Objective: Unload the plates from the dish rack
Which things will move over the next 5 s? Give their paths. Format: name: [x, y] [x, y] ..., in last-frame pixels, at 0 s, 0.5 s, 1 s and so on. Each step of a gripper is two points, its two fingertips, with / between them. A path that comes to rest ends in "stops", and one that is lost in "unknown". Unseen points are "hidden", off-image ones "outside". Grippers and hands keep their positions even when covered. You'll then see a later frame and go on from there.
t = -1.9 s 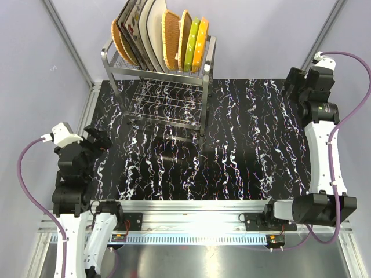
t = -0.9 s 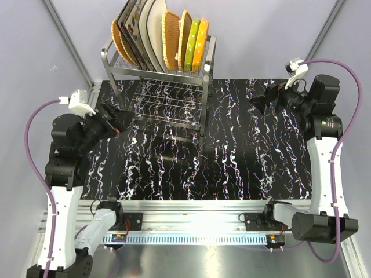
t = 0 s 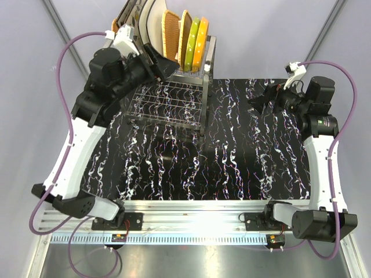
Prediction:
robot's left gripper: [165, 69]/[178, 64] [182, 47]/[194, 44] [194, 44]/[204, 42] [194, 45]/[204, 43] [194, 48]/[204, 47] [198, 52]/[205, 51] [200, 50]/[203, 50] [201, 44]/[204, 44] [202, 42]/[204, 42] [201, 36]/[204, 36] [202, 33]/[204, 33]

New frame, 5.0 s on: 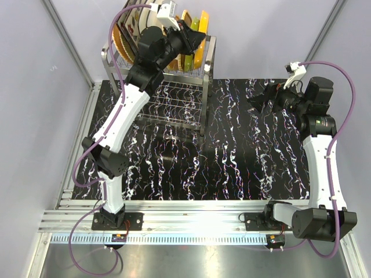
orange polka-dot plate: [201, 39] [200, 38] [200, 35] [201, 38] [200, 40] [200, 41] [200, 43] [199, 43] [199, 42] [202, 34] [206, 26]
robot's left gripper: [202, 33]/[204, 33] [202, 31]/[204, 31] [203, 27]/[204, 27] [204, 25]/[206, 25] [203, 23]/[204, 23] [203, 25]/[204, 25] [203, 25]/[204, 25] [202, 25]/[203, 25] [203, 25]/[204, 24] [204, 23]/[204, 23] [205, 20]/[206, 19]
robot's right gripper: [249, 99]/[265, 94] [249, 99]/[265, 94] [249, 99]/[265, 94] [248, 98]/[264, 94] [246, 96]/[261, 92] [217, 88]/[223, 86] [183, 83]/[199, 72] [179, 74]/[203, 66] [182, 64]/[203, 59] [195, 60]/[203, 59] [198, 56]/[207, 55]

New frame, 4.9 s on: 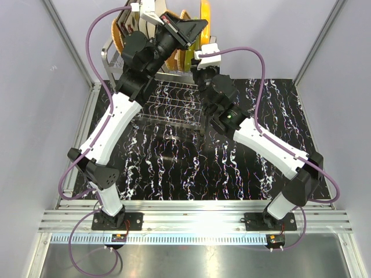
orange polka-dot plate: [205, 27] [212, 22] [219, 17] [231, 27] [251, 62] [266, 91] [253, 90] [244, 90] [241, 90] [235, 89] [232, 91]
robot's left gripper: [205, 20]/[206, 20] [210, 19]/[210, 19] [217, 21]/[220, 20] [215, 23]/[224, 20] [174, 42]/[193, 48] [139, 85]/[162, 91] [132, 107]/[154, 109] [132, 115]/[154, 114] [133, 118]/[154, 116] stops
robot's right gripper: [198, 57]/[206, 55] [217, 46]/[224, 45] [229, 41]/[236, 40] [242, 41]/[249, 40] [286, 69]/[291, 70] [266, 105]/[269, 107] [251, 104]/[253, 107] [247, 100]/[249, 103] [244, 99]/[246, 102] [237, 98]/[239, 101] [233, 101]/[235, 104]

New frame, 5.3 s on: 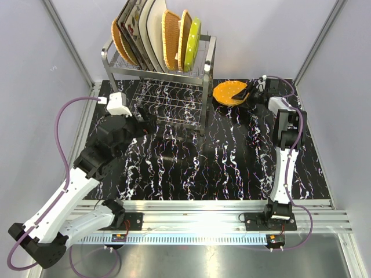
robot's left gripper: [134, 119]/[155, 115] [133, 106]/[154, 101] [135, 92]/[157, 88] [140, 79]/[163, 78] [157, 53]/[181, 52] [178, 46]/[193, 44] [182, 44]/[193, 41] [184, 43]/[194, 41] [185, 47]/[196, 45] stops
robot's right gripper: [232, 98]/[237, 105] [232, 98]/[241, 106] [235, 103]/[247, 108] [241, 108]/[254, 110] [243, 111]/[256, 109] [241, 109]/[252, 105] stops

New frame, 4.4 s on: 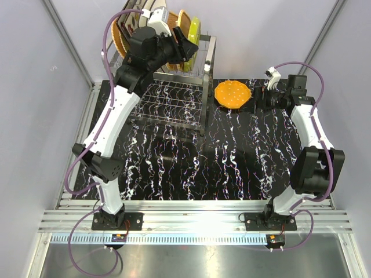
robot's left gripper: [186, 48]/[196, 46] [186, 47]/[197, 47] [184, 46]/[198, 46] [183, 45]/[198, 41] [181, 45]/[196, 39] [182, 46]/[196, 39] [181, 48]/[191, 44] [183, 48]/[192, 47] [187, 46]/[191, 46] [187, 44]/[191, 44] [187, 43]/[191, 43]

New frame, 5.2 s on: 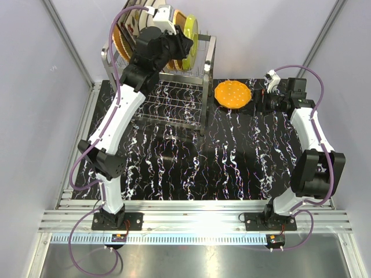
green polka-dot plate: [190, 42] [187, 41] [185, 40] [183, 39] [181, 36] [181, 34] [180, 31] [180, 31] [181, 33] [181, 41] [176, 49]
robot's left gripper: [186, 40]/[190, 40] [186, 37]/[190, 37] [186, 32]/[189, 31] [178, 22]/[181, 21] [174, 14]/[176, 12] [175, 10]/[176, 9] [172, 5]/[173, 3] [172, 4]/[173, 2] [172, 6]/[173, 4] [174, 14]/[174, 12] [169, 24]/[169, 23]
robot's right gripper: [240, 111]/[251, 109] [240, 111]/[251, 109] [240, 111]/[251, 109] [239, 109]/[250, 106] [239, 108]/[249, 106] [239, 108]/[249, 106] [239, 107]/[248, 104] [235, 104]/[245, 101] [230, 100]/[238, 95] [223, 96]/[229, 88] [221, 97]/[225, 87]

